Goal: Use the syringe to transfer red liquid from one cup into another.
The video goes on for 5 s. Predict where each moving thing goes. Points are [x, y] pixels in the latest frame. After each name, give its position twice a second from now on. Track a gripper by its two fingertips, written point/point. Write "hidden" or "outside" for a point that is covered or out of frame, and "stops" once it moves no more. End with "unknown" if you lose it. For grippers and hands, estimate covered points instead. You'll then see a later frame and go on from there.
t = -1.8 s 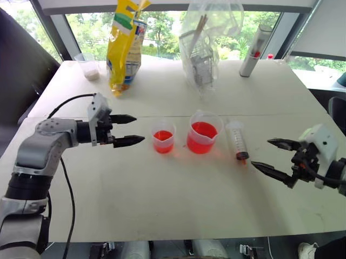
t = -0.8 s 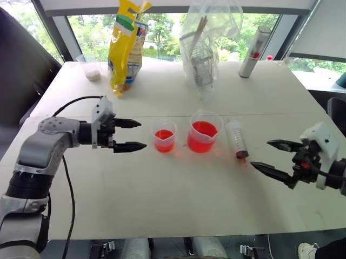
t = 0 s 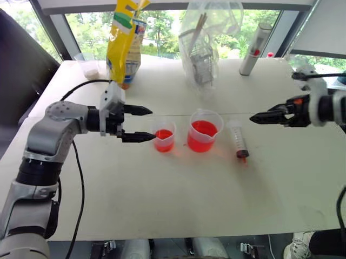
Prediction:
clear plastic syringe: [238, 140] [238, 140] [243, 138] [260, 131] [235, 42] [209, 96] [205, 105] [203, 106] [204, 105] [205, 103] [205, 102]
left gripper: [153, 112]/[157, 137] [157, 112]/[161, 137] [157, 114]/[163, 140] [159, 100]/[167, 125] [168, 78]/[173, 104] [183, 60]/[186, 89] [203, 65]/[207, 91] [205, 74]/[210, 87] [208, 74]/[213, 82] [209, 71]/[214, 78] [209, 67]/[215, 75]
right gripper: [249, 119]/[265, 112] [231, 141]/[246, 133] [232, 140]/[241, 131] [245, 132]/[255, 124] [218, 42]/[240, 37] [196, 97]/[212, 93] [193, 106]/[209, 101] stops

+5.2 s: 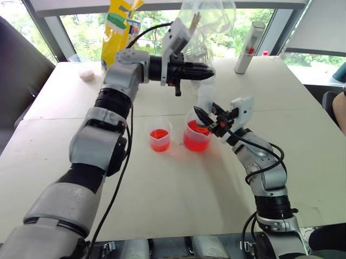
clear plastic syringe: [205, 101] [202, 103] [198, 105] [197, 51] [157, 92] [159, 100] [159, 101] [159, 103] [157, 105] [156, 107] [164, 94]
left gripper: [209, 66]/[215, 74] [204, 52]/[211, 74] [164, 42]/[171, 66] [146, 74]/[152, 96] [136, 73]/[143, 96] [149, 42]/[157, 61] [157, 64]/[163, 76] [159, 71]/[162, 77] [159, 76]/[161, 82] [158, 79]/[160, 85] [152, 79]/[156, 91]
right gripper: [194, 106]/[209, 101] [190, 108]/[205, 103] [187, 112]/[202, 105] [181, 67]/[201, 58] [145, 100]/[162, 92] [148, 107]/[163, 99] [149, 109]/[163, 101] [149, 110]/[163, 102] [146, 109]/[160, 100] [145, 110]/[160, 102] [153, 97]/[168, 90]

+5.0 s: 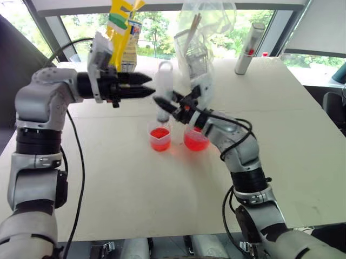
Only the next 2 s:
clear plastic syringe: [164, 94] [159, 81] [209, 43] [239, 122] [233, 135]
left gripper: [152, 79]/[156, 91] [131, 90]/[139, 107] [138, 98]/[144, 117] [147, 106]/[152, 127] [146, 110]/[151, 131]
right gripper: [153, 97]/[168, 90] [145, 85]/[163, 78] [196, 46]/[217, 41] [229, 121]/[241, 113] [220, 135]/[234, 127]

